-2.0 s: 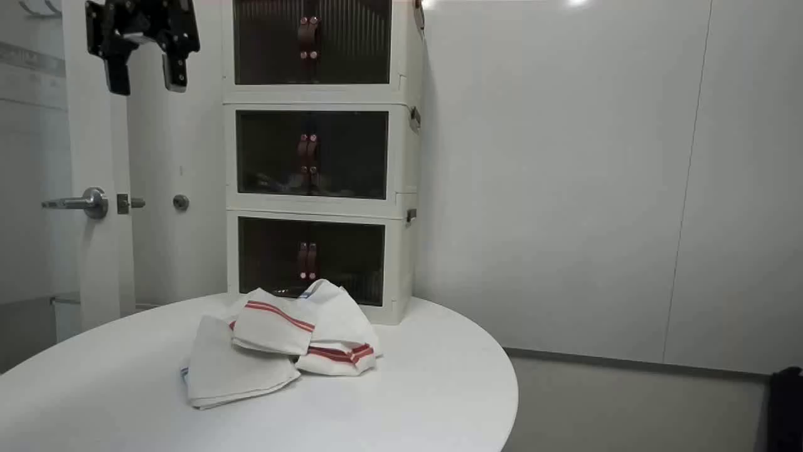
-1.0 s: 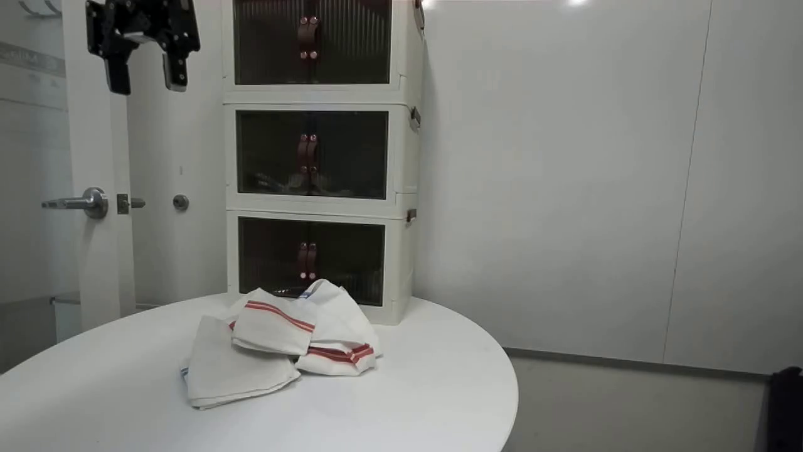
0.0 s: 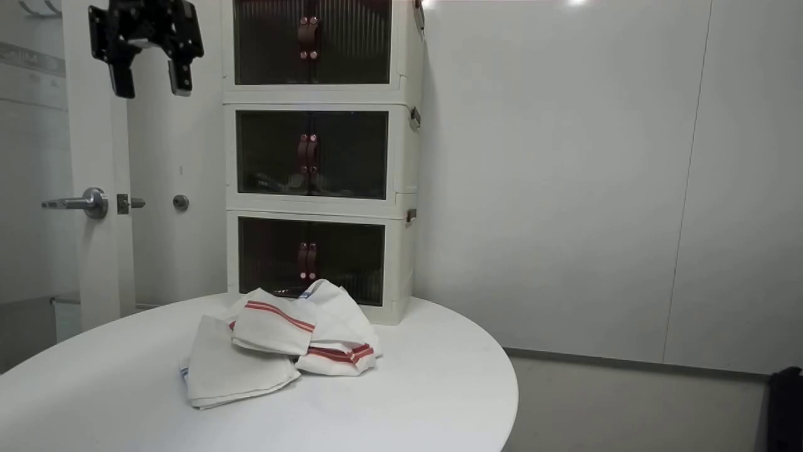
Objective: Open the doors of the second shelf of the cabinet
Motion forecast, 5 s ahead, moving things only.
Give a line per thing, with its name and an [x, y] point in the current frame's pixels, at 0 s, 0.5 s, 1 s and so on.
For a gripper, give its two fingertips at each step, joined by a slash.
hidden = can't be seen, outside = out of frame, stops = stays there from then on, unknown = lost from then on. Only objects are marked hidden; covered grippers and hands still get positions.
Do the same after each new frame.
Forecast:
gripper: [182, 95]/[130, 99] [200, 109]/[148, 110] [233, 126]/[181, 123] [264, 133]/[218, 128] [277, 136]/[236, 122] [293, 140]/[254, 121] [318, 150]/[281, 131] [323, 150]/[288, 130] [324, 154]/[290, 135] [316, 155]/[282, 136] [307, 154]/[272, 135]

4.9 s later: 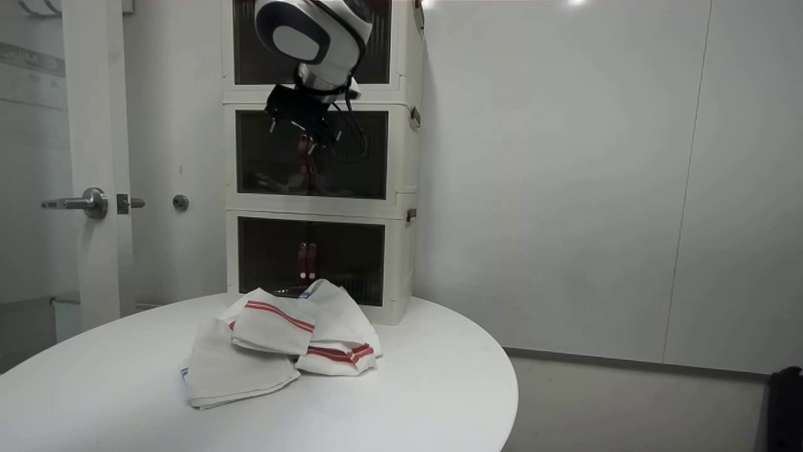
gripper: [308, 154]/[273, 134] [308, 155]/[272, 137] [319, 154]/[284, 136] [310, 157]/[276, 138] [308, 160]/[276, 144] [315, 160]/[280, 144] [314, 159]/[282, 143] [309, 156]/[296, 150] stops

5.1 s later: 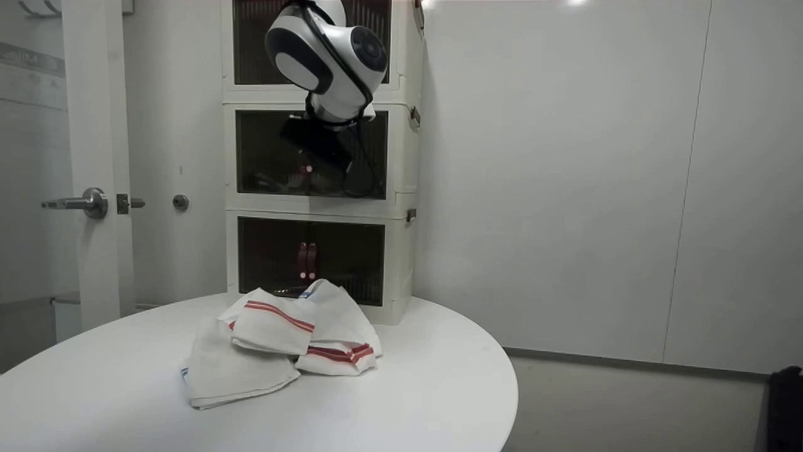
gripper: [304, 156]/[301, 154] [310, 159]/[298, 152] [326, 163]/[295, 144] [328, 144]/[292, 124] [304, 106]/[266, 77] [272, 55]/[231, 19] [260, 69]/[219, 43] [259, 74]/[219, 49] [245, 91]/[211, 70] [261, 102]/[239, 88] [289, 109]/[271, 105]

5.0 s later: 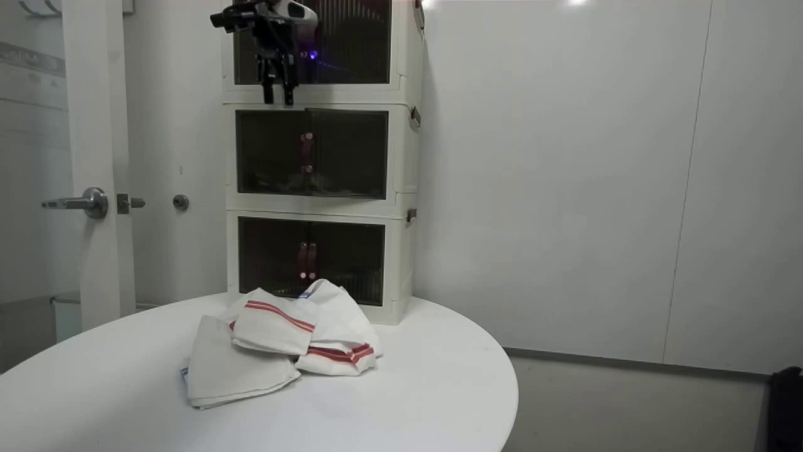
tinted right-hinged cabinet door with brown strap handle: [346, 153] [346, 153] [346, 153] [346, 153] [345, 152] [350, 150] [384, 146] [392, 146] [388, 146] [379, 146] [374, 147]
gripper: [289, 109]/[271, 105] [303, 108]/[290, 108] [313, 116]/[304, 116] [319, 121]/[312, 121] [334, 121]/[328, 122] [353, 123]/[345, 126] [397, 117]/[382, 122] [410, 112]/[388, 117] [407, 109]/[376, 110] [375, 128]/[338, 123] [386, 113]/[338, 109]

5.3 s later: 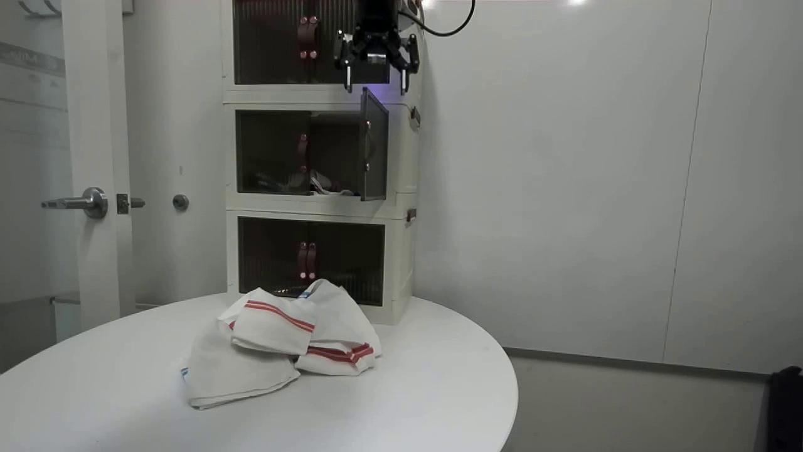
gripper: [403, 93]/[353, 92] [374, 44]/[326, 37] [331, 27]/[288, 20] [294, 91]/[261, 89] [294, 114]/[266, 122] [298, 119]/[275, 133] stops

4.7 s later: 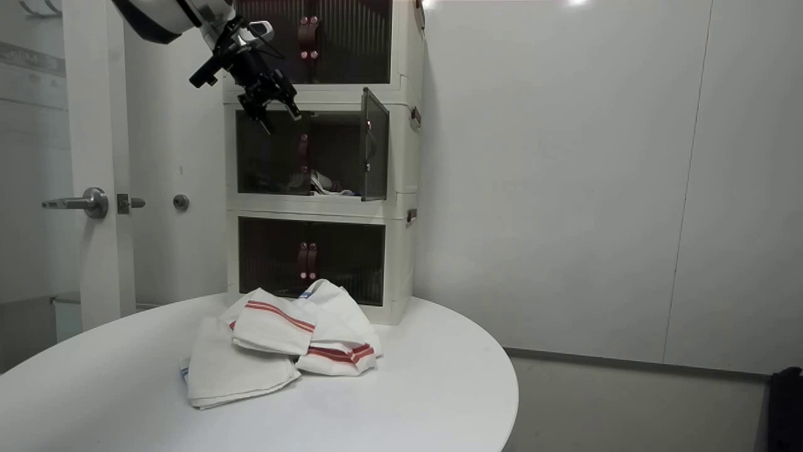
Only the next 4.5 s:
gripper: [298, 119]/[275, 132] [301, 118]/[279, 133] [287, 119]/[267, 137] [288, 121]/[275, 140] [293, 136]/[283, 151] [306, 144]/[297, 157] [310, 145]/[301, 157] [313, 146]/[305, 158] [313, 151]/[308, 158] [308, 155]/[306, 157]

